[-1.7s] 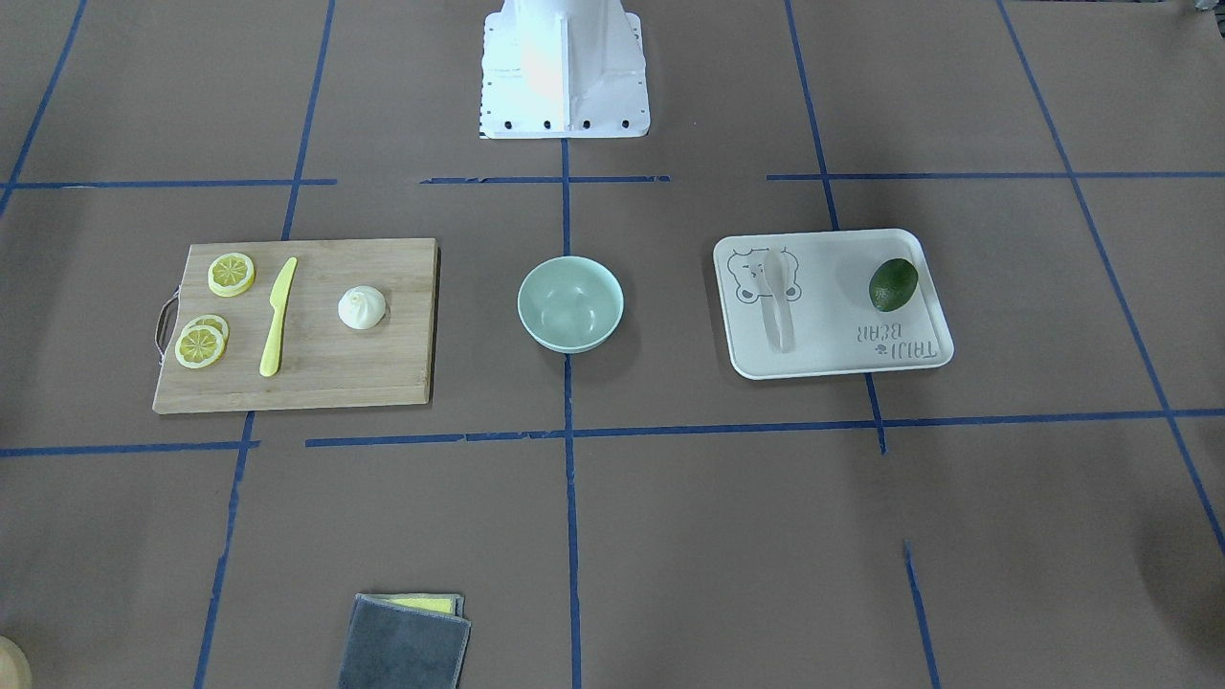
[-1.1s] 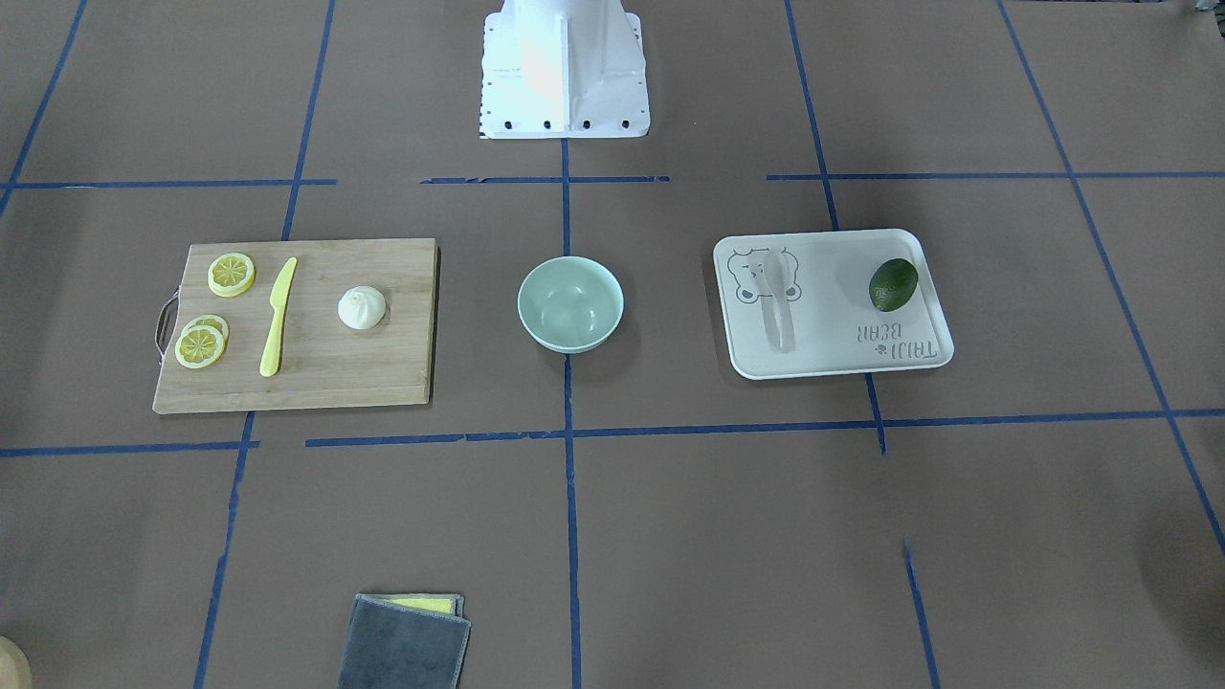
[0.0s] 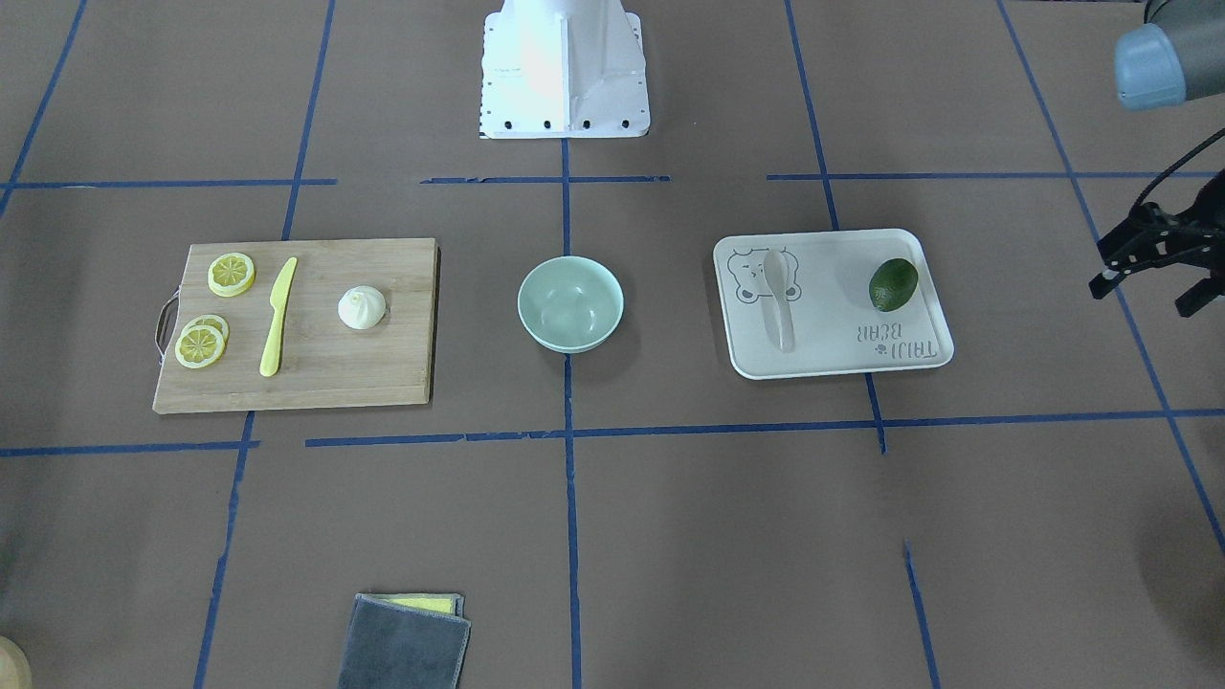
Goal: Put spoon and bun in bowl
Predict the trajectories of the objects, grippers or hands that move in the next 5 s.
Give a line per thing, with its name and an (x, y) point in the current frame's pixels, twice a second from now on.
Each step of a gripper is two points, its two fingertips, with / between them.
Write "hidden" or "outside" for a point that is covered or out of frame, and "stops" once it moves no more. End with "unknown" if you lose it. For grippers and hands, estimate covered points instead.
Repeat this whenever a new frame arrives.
white spoon: (777, 299) (777, 299) (777, 299) (777, 299) (777, 299) (779, 299) (780, 297) (768, 281) (734, 275) (670, 283) (649, 290)
robot's left gripper: (1111, 314)/(1034, 299) (944, 319)/(875, 315) (844, 314)/(781, 317) (823, 320)/(767, 323) (811, 324)/(763, 326) (803, 325)/(767, 326) (788, 323)/(777, 324) (773, 301)/(762, 301) (726, 306)/(714, 306) (669, 321)/(658, 321) (632, 336)/(621, 336)
robot's right gripper: outside outside (103, 366)/(25, 373) (190, 353)/(113, 359) (241, 333)/(167, 339) (273, 328)/(197, 332) (286, 328)/(209, 332) (353, 324)/(279, 324) (381, 310)/(311, 309) (391, 297)/(324, 297) (390, 303)/(331, 302)

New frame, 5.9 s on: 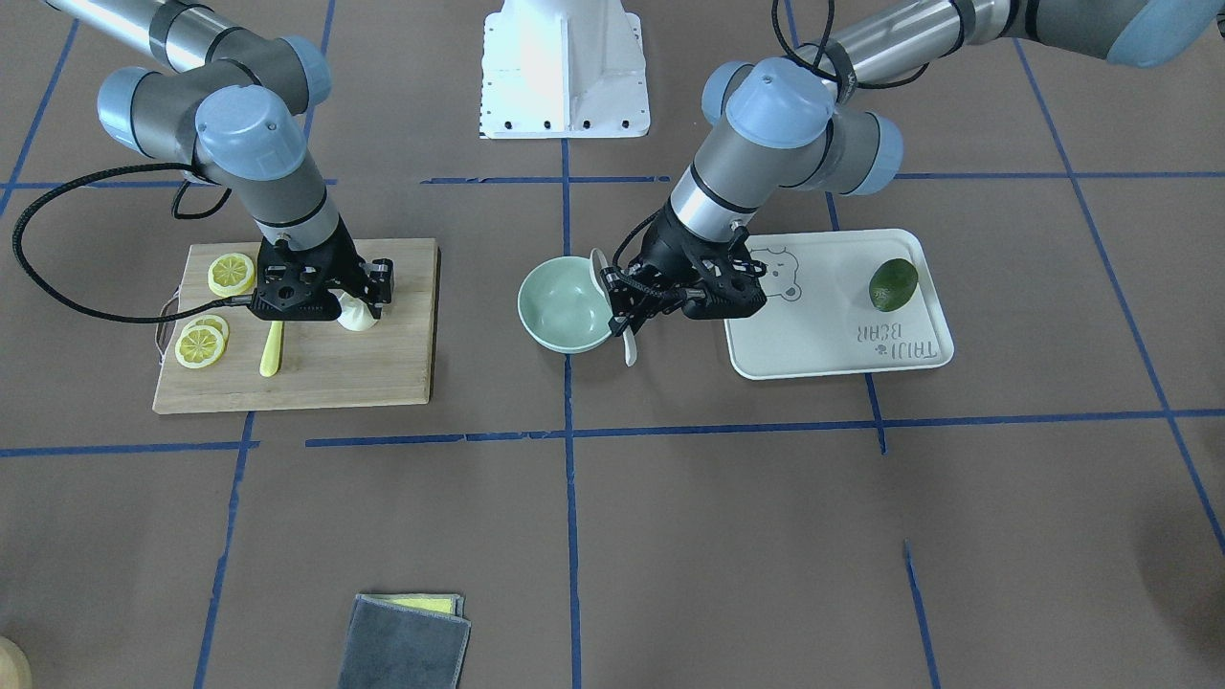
white spoon: (612, 302) (590, 304) (577, 320) (570, 329) stops
white bun: (358, 308) (361, 308) (359, 309) (377, 305) (425, 298) (485, 297) (545, 295) (556, 297) stops
robot's left gripper: (622, 335)/(611, 336) (602, 334)/(592, 335) (582, 344)/(565, 346) (618, 341)/(561, 346) (687, 324)/(623, 325) (797, 330)/(724, 329) (949, 332)/(866, 332) (1105, 338)/(1011, 335) outside/(1171, 324) outside outside
robot's right gripper: (375, 317)/(334, 316) (364, 316)/(355, 316) (358, 318)/(349, 318) (362, 316)/(355, 316) (440, 294)/(434, 295) (530, 278)/(523, 279) (572, 280)/(554, 282) (604, 268)/(542, 277) (562, 264)/(487, 272) (381, 274)/(292, 282) (153, 285)/(50, 301)

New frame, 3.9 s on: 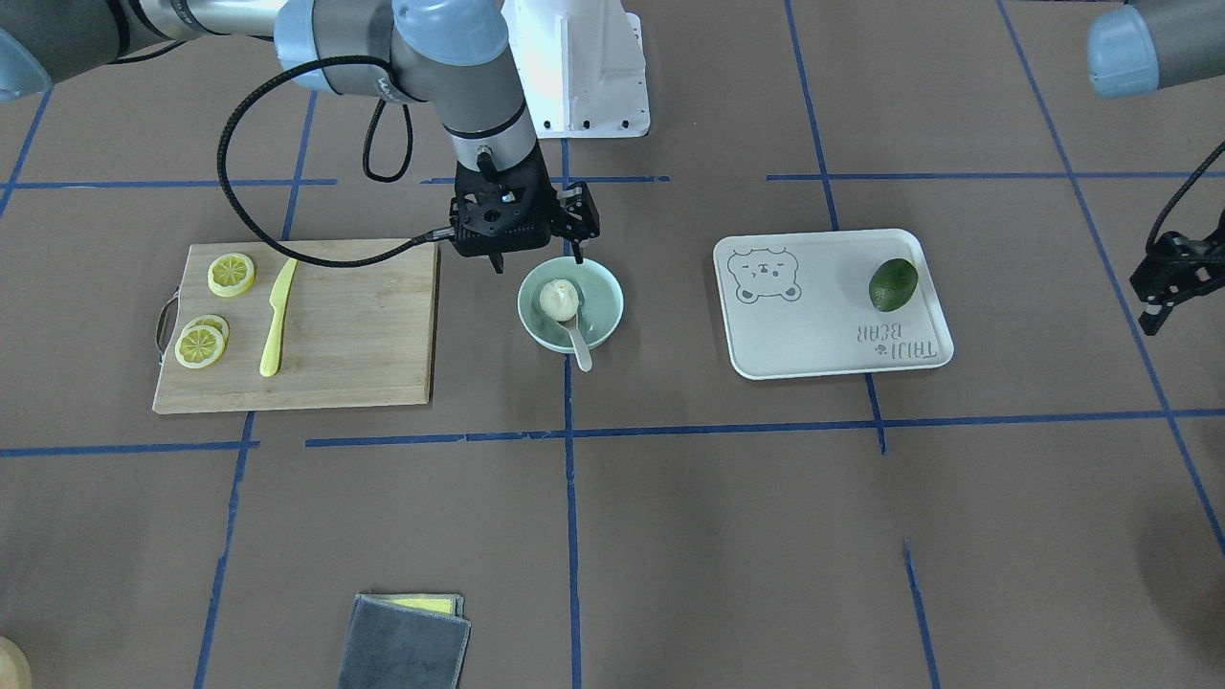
robot's left gripper: outside/(1152, 330) outside outside outside stops
robot's right gripper: (577, 265)/(503, 273) (409, 271)/(323, 278) (187, 285)/(85, 300) outside outside outside outside stops

